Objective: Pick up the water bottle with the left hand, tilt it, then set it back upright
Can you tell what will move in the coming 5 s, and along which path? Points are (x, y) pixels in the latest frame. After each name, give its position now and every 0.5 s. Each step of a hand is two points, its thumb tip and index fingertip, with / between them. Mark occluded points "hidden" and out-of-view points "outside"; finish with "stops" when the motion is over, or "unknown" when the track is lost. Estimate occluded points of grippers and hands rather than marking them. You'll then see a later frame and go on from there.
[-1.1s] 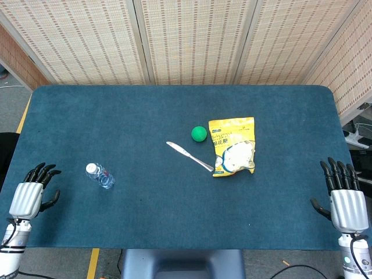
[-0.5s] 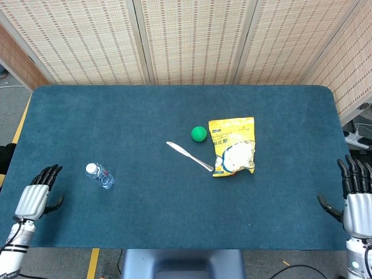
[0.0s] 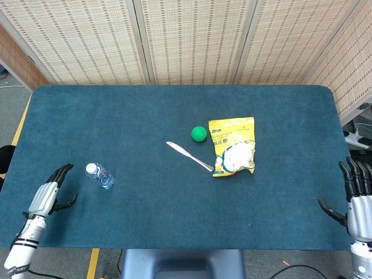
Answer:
clear plastic water bottle: (101, 176) (101, 176) (103, 172) (103, 174) (103, 174) (93, 165) (91, 162) (94, 161) (96, 163) (86, 156) (95, 158)
left robot hand: (77, 194)/(73, 165) (92, 186)/(87, 159) (101, 180)/(95, 155) (103, 181)/(96, 164) (103, 180)/(94, 166) (95, 172)/(90, 154) (95, 170)/(91, 153) (96, 167)/(89, 155) (97, 171)/(95, 153) (89, 164)/(91, 146) (98, 165)/(95, 148)
right robot hand: (319, 198)/(340, 162) (316, 199)/(334, 162) (317, 197)/(337, 160) (317, 195)/(338, 159) (317, 194)/(337, 158) (314, 195)/(334, 159) (314, 195)/(333, 159) (314, 195)/(332, 158) (313, 195)/(330, 158) (312, 195)/(329, 158) (310, 196)/(325, 158)

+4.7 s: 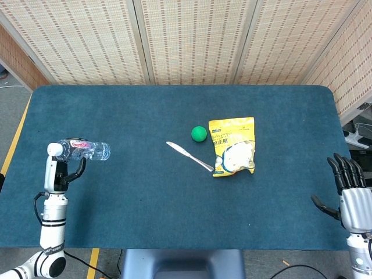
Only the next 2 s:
clear plastic water bottle: (80, 151) (105, 163) (98, 161) (105, 168) (111, 174)
left robot hand: (84, 158)/(87, 140) (106, 170)/(100, 153) (101, 168)/(96, 151) (107, 174)/(103, 157) (112, 181)/(107, 156)
right robot hand: (312, 195)/(328, 158) (309, 197)/(323, 159) (308, 197)/(321, 159) stops

